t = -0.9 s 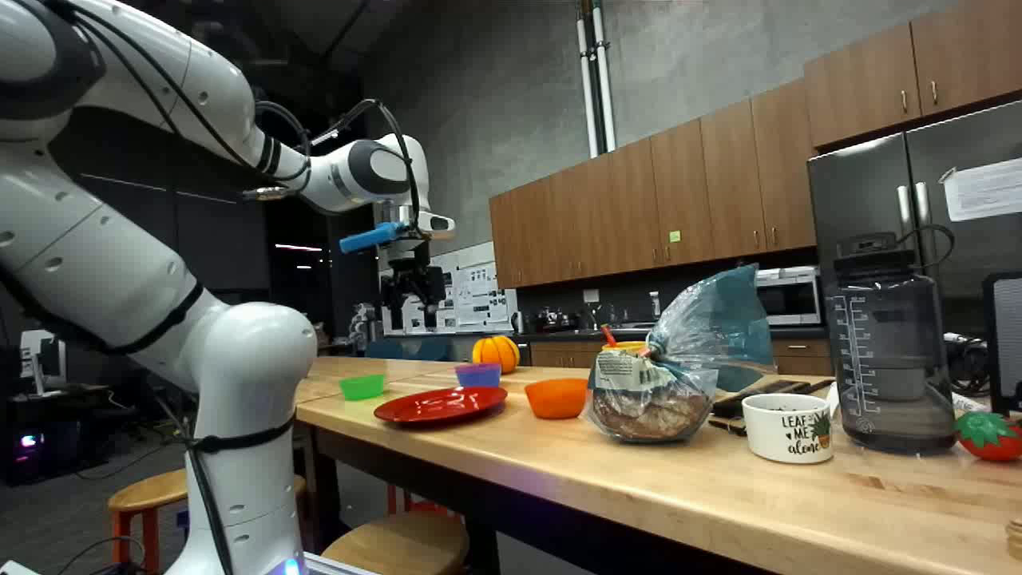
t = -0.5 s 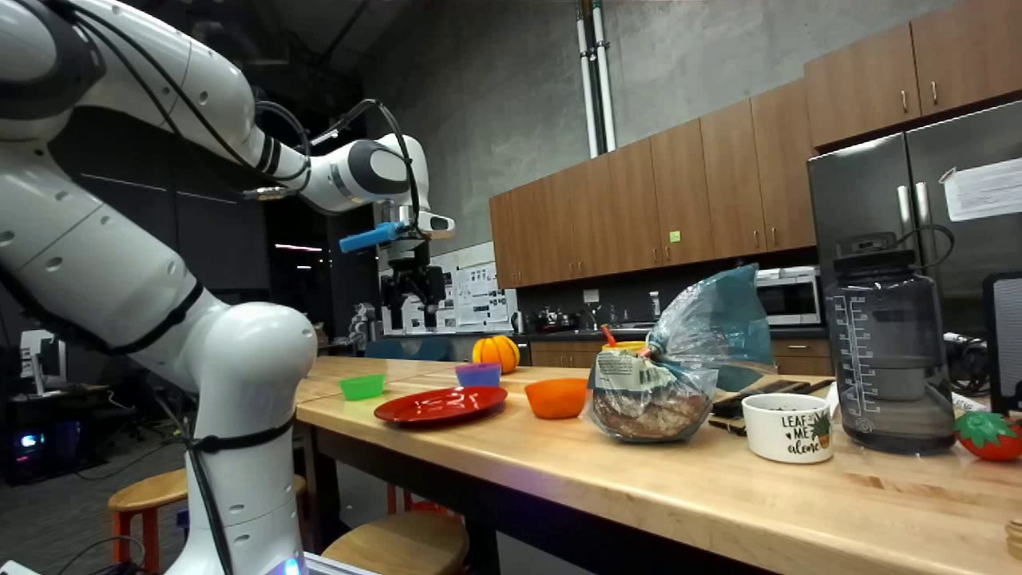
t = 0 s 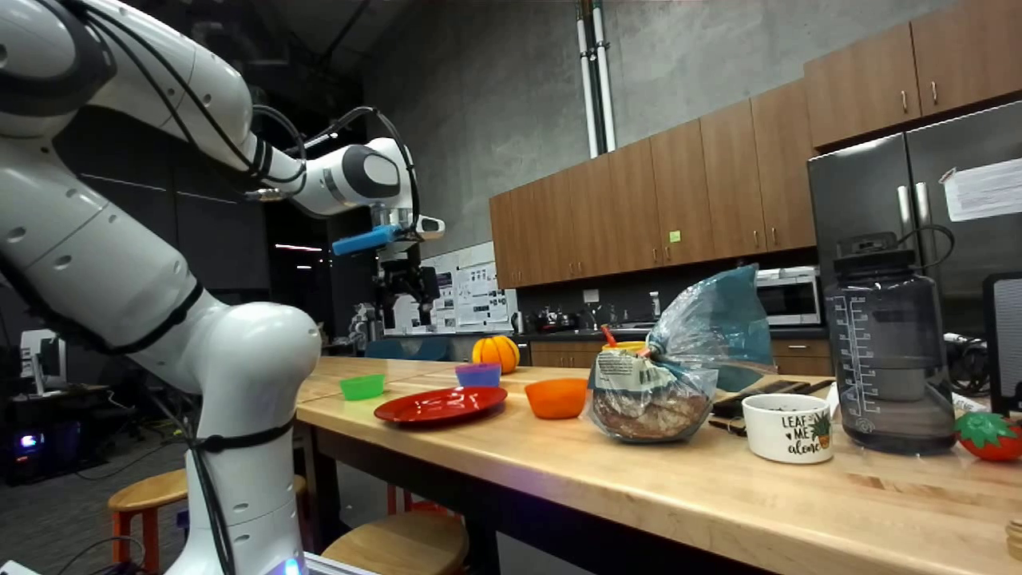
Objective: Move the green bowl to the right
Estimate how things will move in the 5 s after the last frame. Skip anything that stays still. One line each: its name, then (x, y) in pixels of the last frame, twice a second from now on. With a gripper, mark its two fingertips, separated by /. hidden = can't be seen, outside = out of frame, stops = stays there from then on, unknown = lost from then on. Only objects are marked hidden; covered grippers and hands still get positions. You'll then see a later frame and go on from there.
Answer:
gripper: (426, 327)/(393, 330) (408, 332)/(371, 335) (390, 341)/(350, 344) (390, 342)/(350, 345) (394, 342)/(354, 345) (407, 338)/(370, 342) (400, 339)/(366, 342) (396, 353)/(363, 358) (395, 374)/(365, 378) (390, 379)/(380, 380) (392, 371)/(391, 371)

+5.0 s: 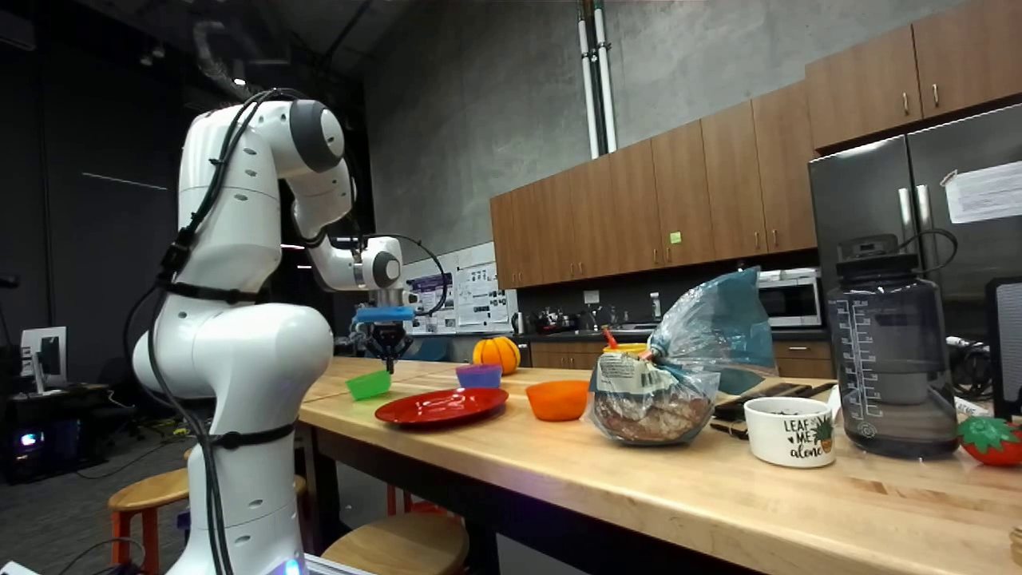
green bowl: (369, 385) (391, 364) (428, 353) (465, 343) (498, 339) (522, 352) (537, 364) (541, 377) stops
gripper: (392, 371)/(391, 371) (414, 352)/(413, 352) (450, 333)/(449, 333) (497, 316)/(496, 317) (520, 323)/(519, 323) (540, 337)/(539, 337) (549, 354)/(548, 354) (554, 357)/(551, 357) (554, 344)/(543, 344) (537, 317)/(517, 318) (512, 312)/(487, 313)

